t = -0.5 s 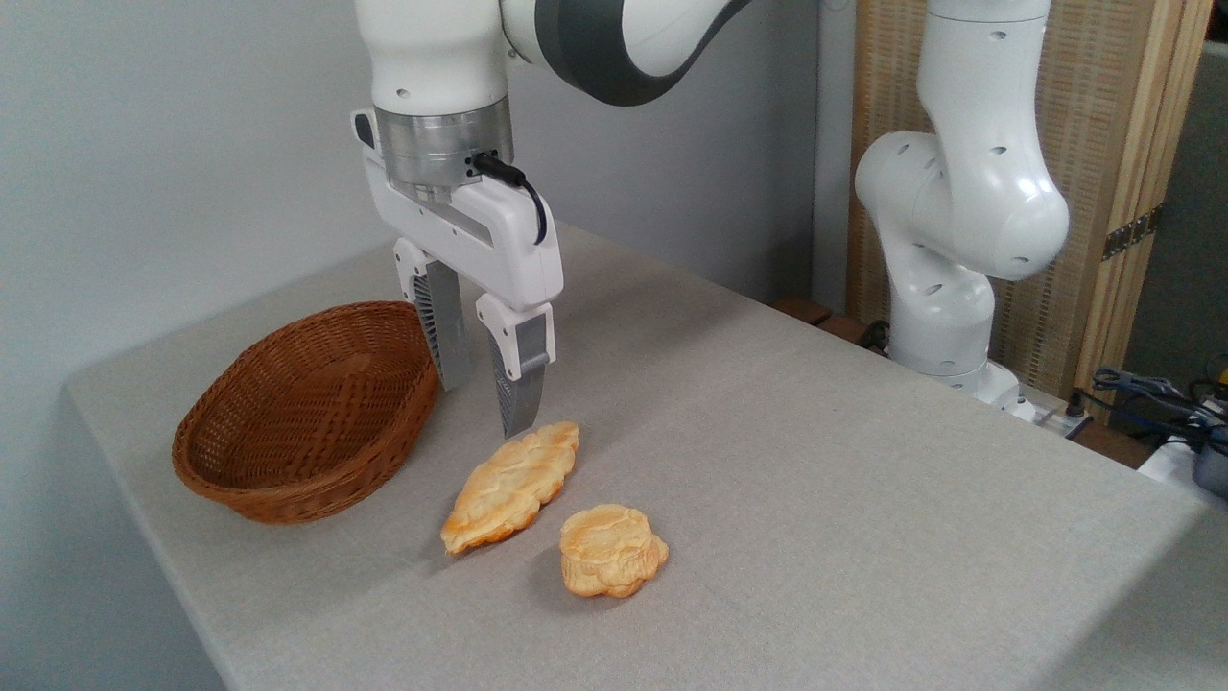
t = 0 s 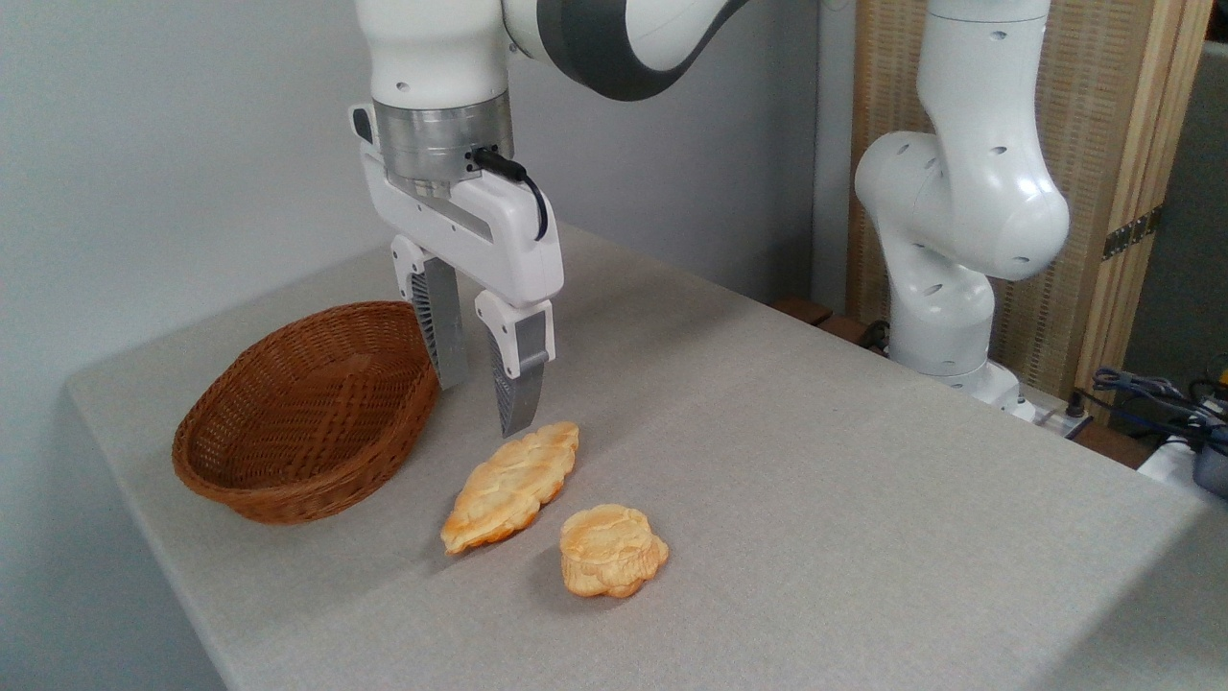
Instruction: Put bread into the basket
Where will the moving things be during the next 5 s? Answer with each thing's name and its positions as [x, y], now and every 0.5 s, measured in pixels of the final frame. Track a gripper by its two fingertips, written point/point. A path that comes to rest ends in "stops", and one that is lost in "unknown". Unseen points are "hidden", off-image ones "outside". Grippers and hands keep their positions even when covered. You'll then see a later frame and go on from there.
round bread roll: [612, 551] [612, 551] [612, 551] [608, 550] [604, 549] [606, 549] [606, 547] [572, 528] [471, 468] [369, 407] [342, 392]
robot gripper: [455, 384]/[514, 434] [500, 424]/[559, 475] [545, 464]/[604, 516] [557, 494]/[614, 548] [570, 524]/[624, 580] [572, 526]/[620, 578] [581, 536]/[612, 566] [549, 514]/[574, 539] [451, 457]/[473, 479] [353, 399]/[373, 419] [324, 384]/[343, 403]

